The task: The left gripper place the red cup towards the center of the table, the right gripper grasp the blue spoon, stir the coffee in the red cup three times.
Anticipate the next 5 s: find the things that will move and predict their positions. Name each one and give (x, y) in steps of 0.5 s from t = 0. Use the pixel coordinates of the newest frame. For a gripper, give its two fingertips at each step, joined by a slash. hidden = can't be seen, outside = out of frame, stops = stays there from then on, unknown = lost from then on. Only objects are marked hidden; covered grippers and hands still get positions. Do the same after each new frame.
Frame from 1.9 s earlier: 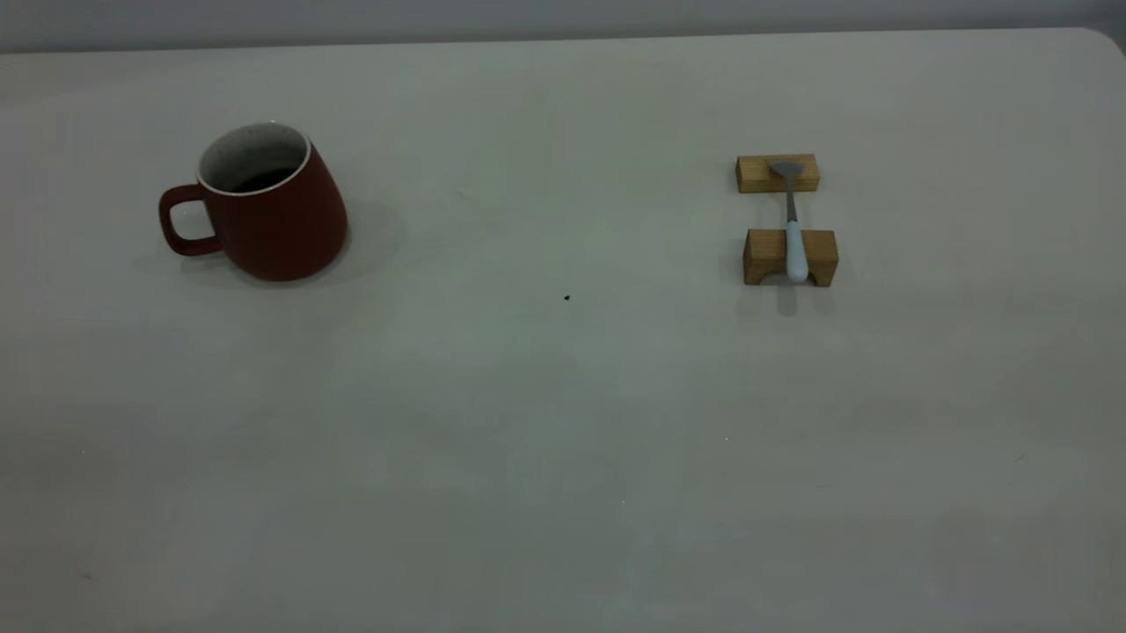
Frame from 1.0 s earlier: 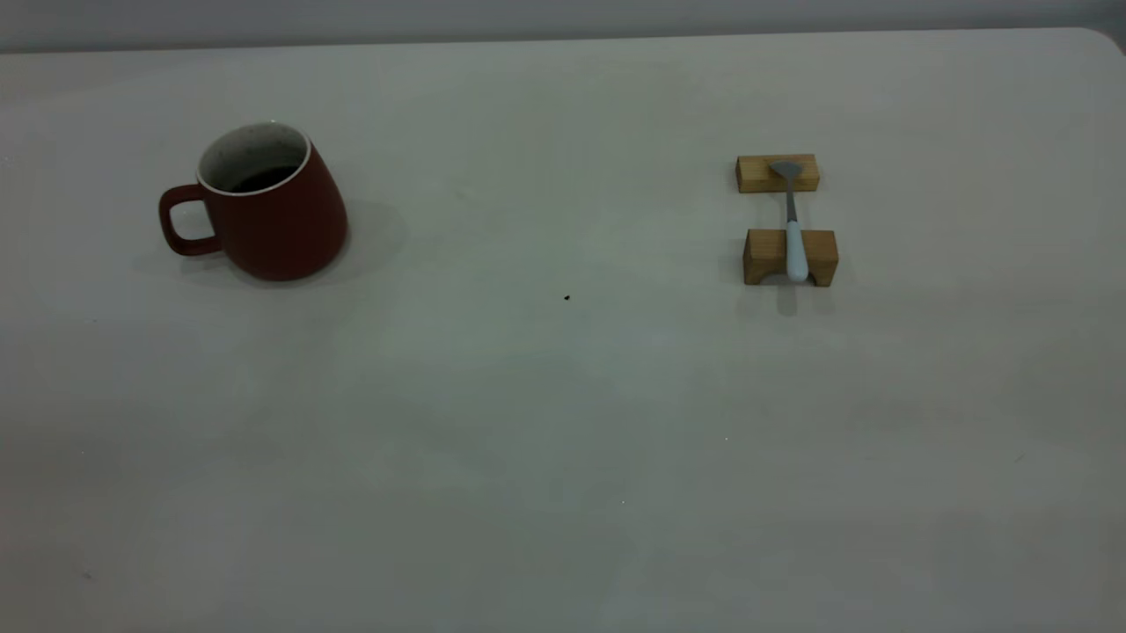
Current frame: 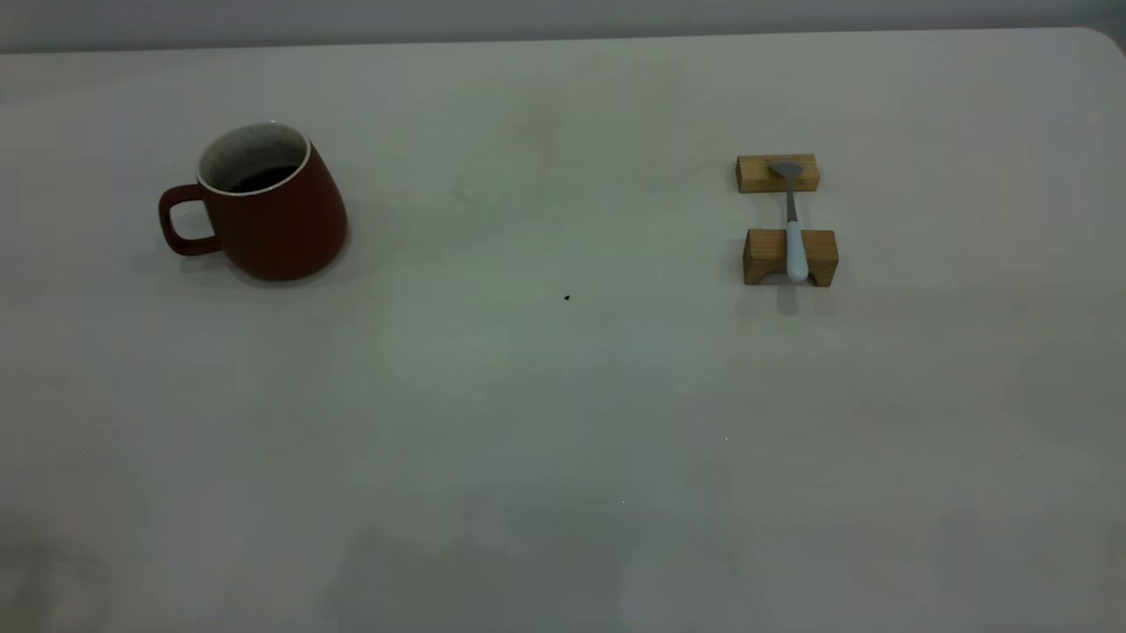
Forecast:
red cup: (266, 202) (266, 202) (266, 202) (266, 202) (289, 206) (385, 225) (465, 243) stops
robot's left gripper: outside outside (111, 112)/(142, 156) (163, 179)/(181, 229) (192, 204)/(196, 222) (319, 215)/(320, 235) (392, 231)/(392, 252) (392, 216)/(393, 267) outside/(368, 28) outside outside

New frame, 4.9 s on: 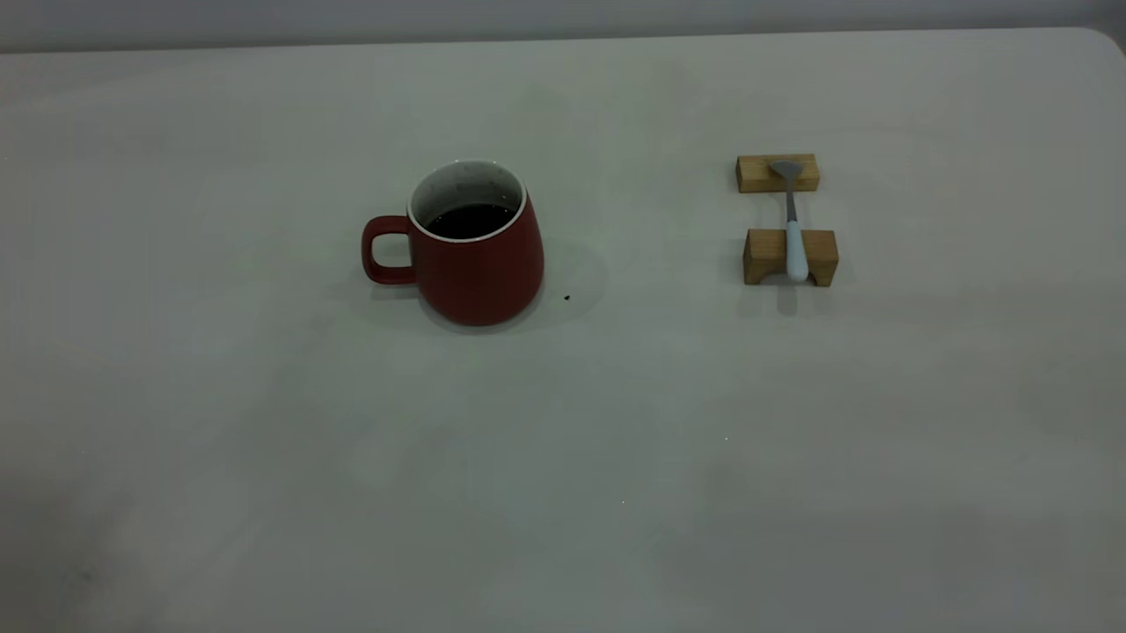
robot's right gripper: outside outside outside outside outside outside outside (821, 190)/(903, 178) (784, 236)/(860, 225) (764, 259)/(837, 249) (774, 267)/(827, 259)

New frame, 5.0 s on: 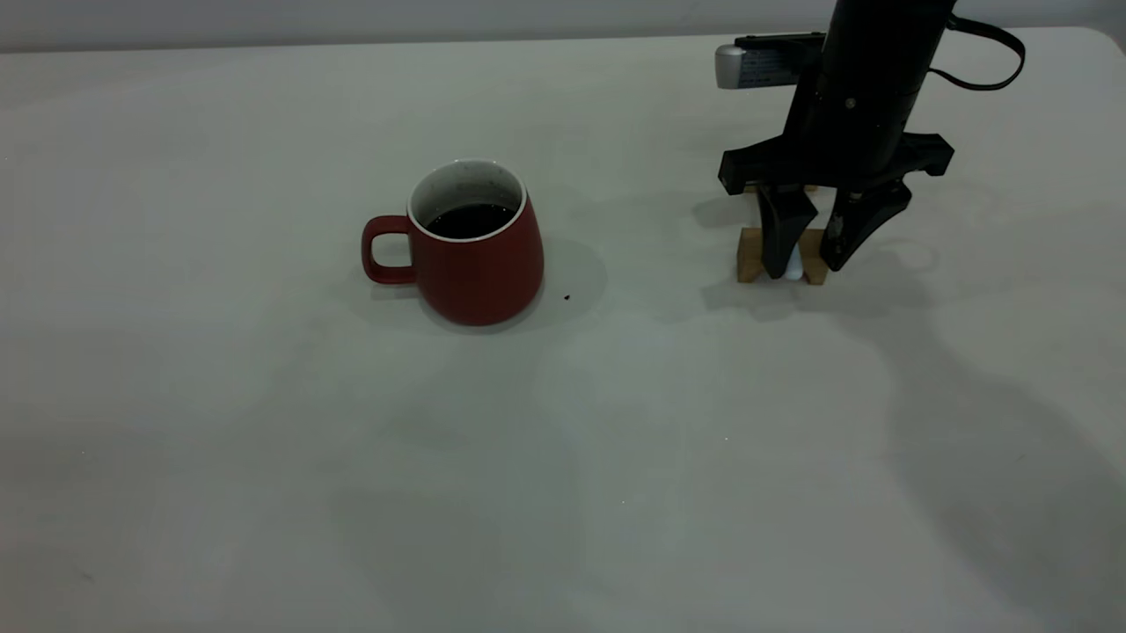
blue-handled spoon: (788, 220) hidden hidden hidden hidden (475, 171) (456, 170) (457, 181) (470, 179) (452, 177) (435, 187)
robot's right gripper: (772, 267)/(829, 259) (809, 249)/(827, 246) outside outside outside/(330, 1) (419, 95)/(412, 106) (400, 115)/(395, 126) (454, 111)/(450, 124) (386, 103)/(383, 119) (445, 118)/(441, 131) (386, 117)/(383, 133)

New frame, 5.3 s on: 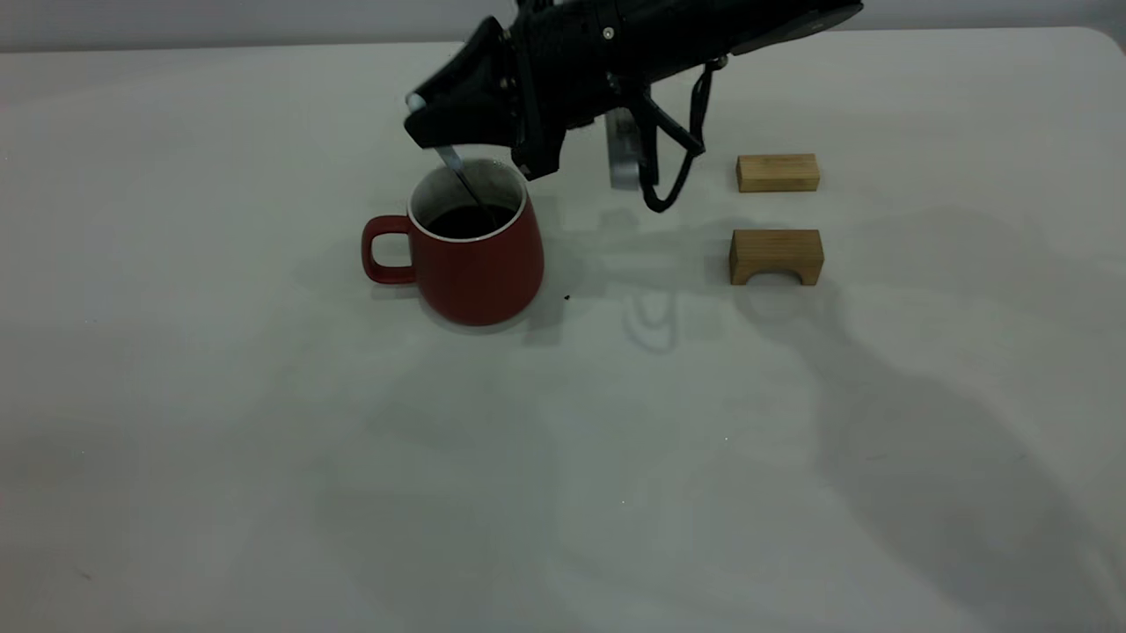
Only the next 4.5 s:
blue-handled spoon: (461, 178) (446, 182) (446, 186) (455, 223) (457, 234) stops
robot's right gripper: (421, 116)/(420, 132) (412, 125)/(408, 138) (407, 119)/(403, 131) (401, 96)/(410, 141) outside/(502, 33) outside outside outside outside outside

